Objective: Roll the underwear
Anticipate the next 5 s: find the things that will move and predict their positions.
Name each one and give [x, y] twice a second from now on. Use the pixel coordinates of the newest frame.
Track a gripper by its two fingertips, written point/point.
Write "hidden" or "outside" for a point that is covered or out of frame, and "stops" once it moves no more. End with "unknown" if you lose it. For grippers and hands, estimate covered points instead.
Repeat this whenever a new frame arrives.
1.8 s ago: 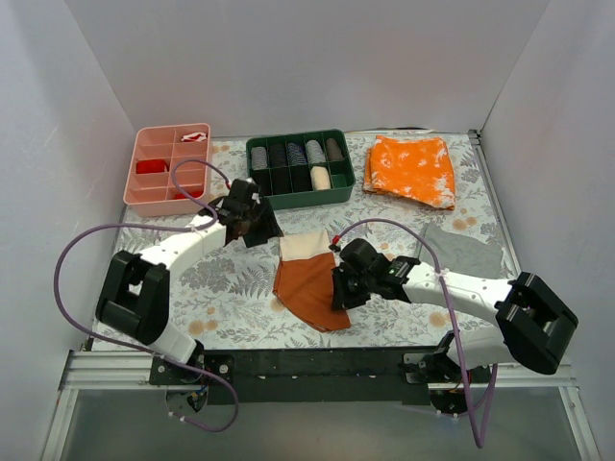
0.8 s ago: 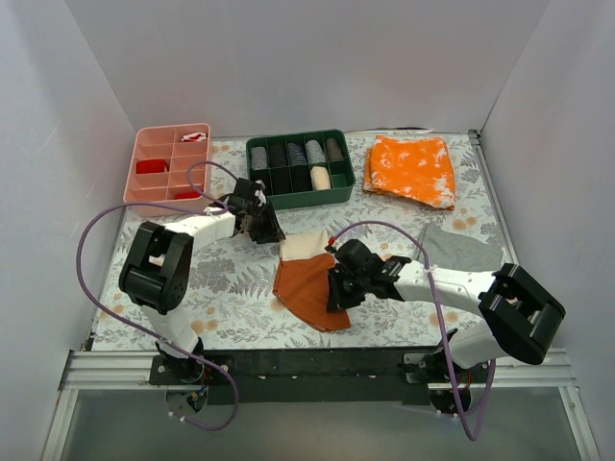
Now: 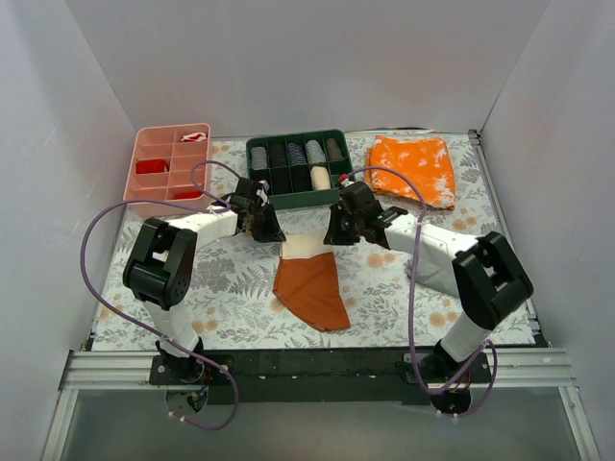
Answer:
rust-orange underwear with cream waistband: [308, 279] [309, 279] [313, 274] [310, 270] [308, 269] stops
robot's left gripper: [283, 239]/[285, 238] [286, 237]/[288, 237] [285, 235]/[287, 234] [283, 232]/[286, 231] [272, 229]/[282, 226] [274, 224]/[283, 221] [288, 273]/[292, 271] [282, 277]/[286, 275] stops
robot's right gripper: [325, 242]/[325, 242] [323, 241]/[323, 241] [327, 236]/[327, 236] [324, 234]/[324, 234] [323, 233]/[324, 233] [314, 228]/[317, 228] [298, 247]/[299, 247] [300, 240]/[301, 240] [301, 237]/[301, 237] [299, 234]/[300, 234] [298, 232]/[301, 232]

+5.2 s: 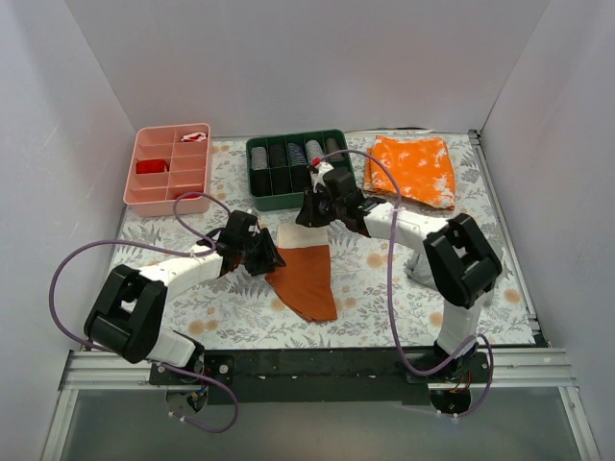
robot's left gripper: [274, 269]/[285, 263] [270, 254]/[288, 246] [289, 236]/[306, 229] [313, 246]/[328, 241] [313, 245]/[327, 241] [313, 240]/[326, 236] [312, 237]/[326, 232] [307, 211]/[330, 205] [255, 246]/[282, 233] [253, 271]/[280, 257] [253, 284]/[280, 270]
robot's right gripper: [296, 221]/[299, 220] [315, 282]/[316, 282] [326, 302]/[327, 302] [329, 305]/[329, 305] [327, 317]/[327, 317] [331, 319]/[331, 319] [339, 319]/[339, 319] [333, 297]/[347, 294] [326, 254]/[340, 253] [313, 250]/[325, 249] [310, 252]/[321, 249]

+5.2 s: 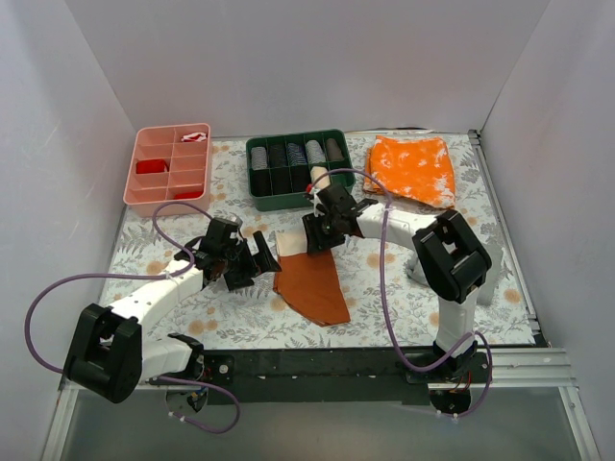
robot's left gripper: [254, 282]/[281, 268] [255, 250]/[283, 237] [252, 247]/[279, 233] [253, 249]/[279, 235] [257, 255]/[282, 240] [263, 260]/[287, 245] [266, 256]/[289, 241] [261, 247]/[284, 232] [258, 245]/[282, 232] [257, 244]/[281, 231] [256, 253]/[280, 238]
robot's right gripper: [308, 252]/[320, 248] [315, 241]/[330, 235] [310, 295]/[324, 289] [314, 306]/[328, 301] [321, 312]/[335, 307] [325, 311]/[340, 304] [324, 295]/[350, 285] [336, 283]/[365, 277] [331, 288]/[360, 282] [327, 293]/[355, 285] [329, 296]/[355, 286]

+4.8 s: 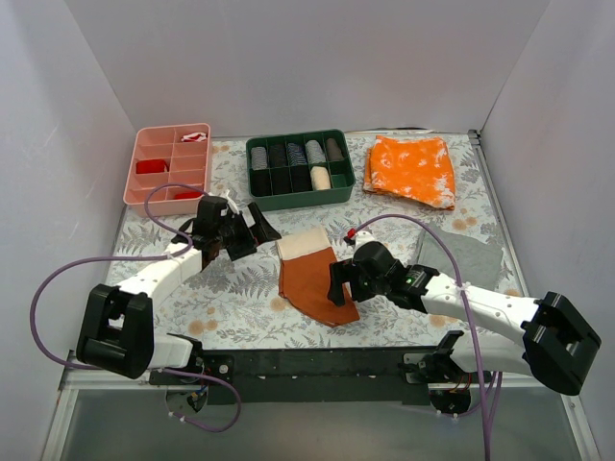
robot's left gripper: [256, 249]/[280, 235] [255, 258]/[280, 244] [267, 251]/[285, 240] [276, 243]/[285, 237] stops
robot's right gripper: [328, 296]/[355, 287] [326, 293]/[353, 284] [324, 293]/[352, 285] [325, 294]/[352, 286] [323, 296]/[349, 289] [312, 293]/[331, 286] [282, 292]/[293, 286] [277, 297]/[287, 290] [277, 297]/[286, 290] [276, 294]/[284, 289] [277, 293]/[287, 285]

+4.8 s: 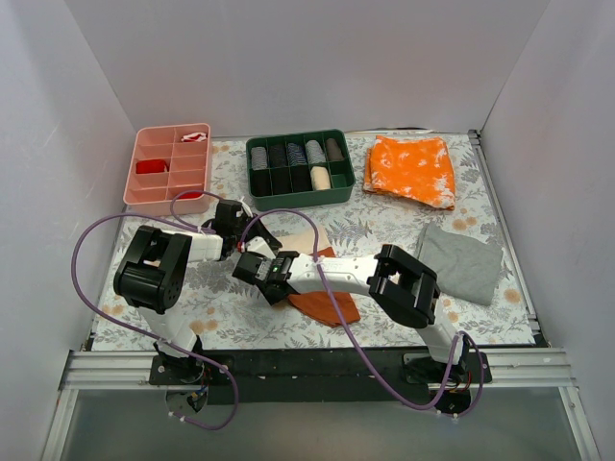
rust-orange underwear with cream waistband: [312, 276] [312, 276] [312, 276] [311, 276] [305, 282] stops
robot's left gripper: [280, 246]/[281, 245] [280, 246]/[281, 245] [280, 246]/[281, 245] [274, 247]/[276, 246] [267, 250]/[268, 249] [258, 254]/[260, 253] [255, 253]/[257, 252] [271, 246]/[273, 245] [277, 239]/[279, 238] stops
robot's right gripper: [276, 294]/[286, 287] [279, 293]/[289, 286] [282, 291]/[283, 291] [282, 293]/[282, 293] [274, 291]/[274, 291] [276, 302]/[276, 302] [277, 298]/[277, 298] [292, 287]/[292, 287] [299, 280]/[299, 280] [302, 290]/[312, 289] [298, 291]/[307, 293]

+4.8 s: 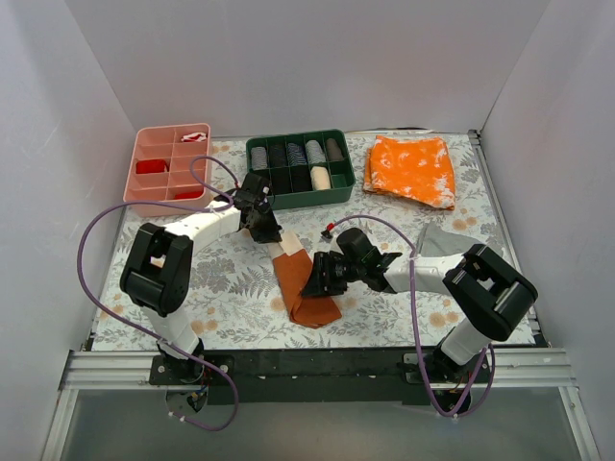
robot's right gripper: [301, 293]/[311, 294] [297, 292]/[307, 295] [296, 290]/[306, 293] [293, 286]/[303, 289] [298, 289]/[300, 290] [295, 289]/[301, 291] [290, 286]/[297, 288] [289, 288]/[298, 291] [288, 288]/[298, 289] [293, 285]/[304, 286] [290, 289]/[299, 289]

